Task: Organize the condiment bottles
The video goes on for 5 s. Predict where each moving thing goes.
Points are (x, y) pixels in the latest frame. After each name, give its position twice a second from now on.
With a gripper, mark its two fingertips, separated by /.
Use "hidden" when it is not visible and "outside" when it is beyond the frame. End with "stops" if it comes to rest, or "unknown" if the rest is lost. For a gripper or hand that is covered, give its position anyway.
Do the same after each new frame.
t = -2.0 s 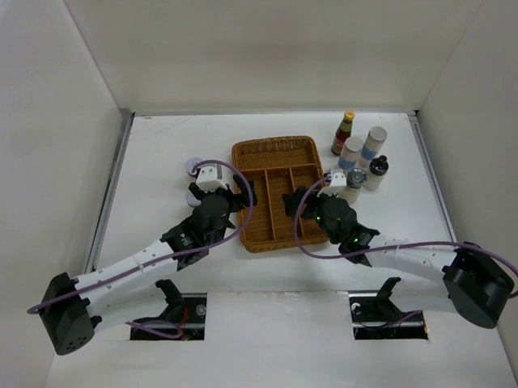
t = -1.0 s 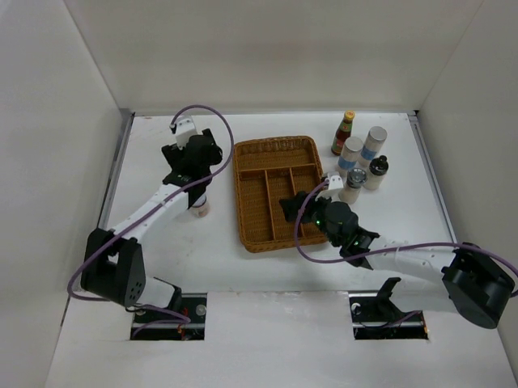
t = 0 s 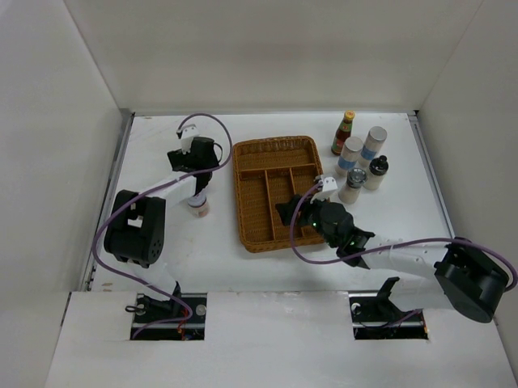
robot's left gripper: (182, 170)/(206, 162) (185, 167)/(202, 162) (204, 137)/(223, 133) (243, 140)/(260, 139) (234, 143)/(260, 141) (184, 169)/(214, 161) (181, 200)/(207, 193) (190, 195)/(209, 192) (257, 125)/(277, 125) (268, 149)/(285, 151) (265, 141)/(293, 143)
robot's right gripper: (276, 204)/(297, 200) (276, 205)/(296, 200) (278, 201)/(298, 197) (282, 197)/(302, 194) (283, 197)/(303, 194) (283, 197)/(303, 195) (282, 198)/(303, 195) (281, 199)/(303, 196) (315, 187)/(320, 188) (312, 186)/(328, 188) (311, 185)/(331, 186)

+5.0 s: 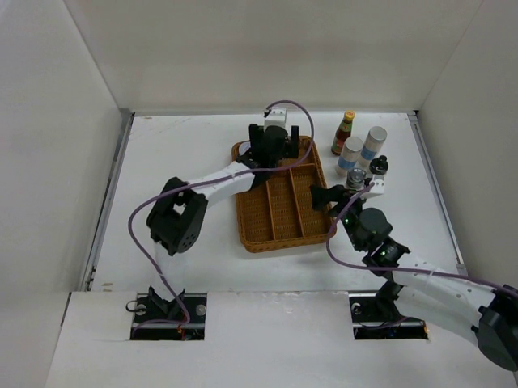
red sauce bottle with yellow cap: (342, 134) (342, 134) (342, 134) (342, 134) (345, 132) (337, 118) (307, 127) (304, 136) (302, 138) (301, 139) (299, 143)
robot's left gripper: (265, 141)/(293, 143) (227, 165)/(252, 162) (206, 190)/(229, 182) stops
robot's right gripper: (311, 185)/(331, 186) (335, 116)/(350, 120) (341, 105)/(364, 111) (340, 115)/(357, 118) (345, 112)/(356, 113) (335, 94)/(347, 95) (304, 101)/(315, 101) (300, 121)/(310, 120) (298, 121)/(309, 121) (296, 121)/(306, 121) (290, 127)/(308, 127)

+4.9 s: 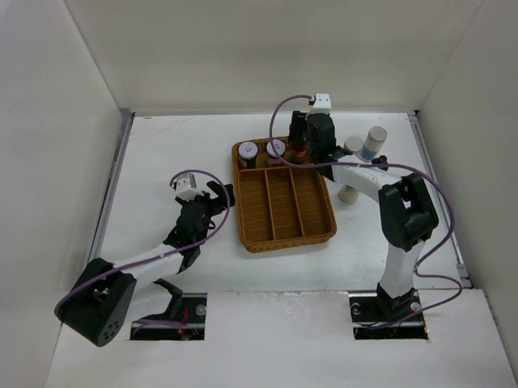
white grinder with clear gray cap: (352, 186) (352, 186) (352, 186) (352, 186) (351, 186) (299, 177) (260, 177) (251, 183) stops
robot's left gripper: (208, 192)/(230, 184) (209, 192)/(231, 185) (218, 196)/(240, 190) (225, 195)/(248, 190) (223, 194)/(246, 188) (213, 192)/(235, 185) (191, 195)/(211, 183) (192, 197)/(212, 185) (195, 198)/(215, 186) (198, 199)/(218, 188) (199, 200)/(219, 189)
robot's right gripper: (291, 126)/(308, 126) (291, 119)/(314, 119) (337, 146)/(363, 154) (349, 166)/(376, 175) (347, 176)/(365, 181) (323, 160)/(344, 162) (242, 170)/(261, 165) (238, 176)/(261, 170) (334, 127)/(363, 136) (371, 155)/(395, 166) (373, 160)/(389, 168)

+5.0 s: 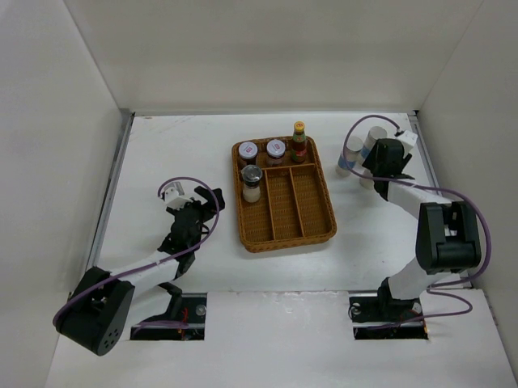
white bottle with black cap: (372, 172) (346, 164) (282, 175) (280, 180) stops
blue-label shaker with silver lid: (349, 156) hidden (349, 156) (349, 156) (349, 156) (349, 156) (349, 156) (322, 150) (307, 167) (308, 171) (308, 171)
robot's right gripper: (373, 159)/(389, 167) (344, 152)/(363, 157) (276, 165)/(294, 162) (268, 168)/(292, 165) (346, 119)/(373, 127) (340, 138)/(364, 143) (344, 139)/(361, 143) (318, 134)/(337, 135) (300, 153)/(318, 152) (295, 156)/(321, 155) (354, 127)/(380, 136)

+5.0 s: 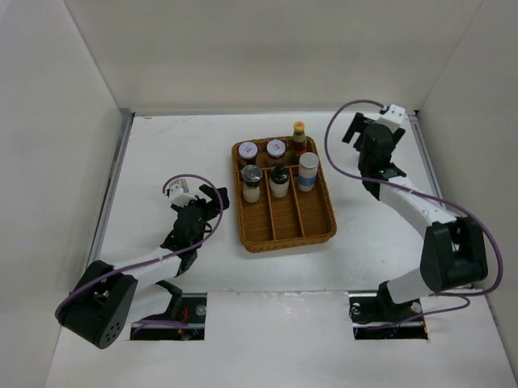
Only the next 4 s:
blue-label shaker with silver lid: hidden (372, 145) (372, 151) (344, 170) (317, 201) (317, 205) stops
robot's right gripper: (354, 127)/(380, 136) (363, 129)/(387, 138) (367, 143)/(384, 150) (340, 160)/(361, 164) (309, 192)/(329, 190) (305, 196)/(331, 194) (343, 160)/(368, 170) (357, 173)/(374, 190) (354, 176)/(369, 193)

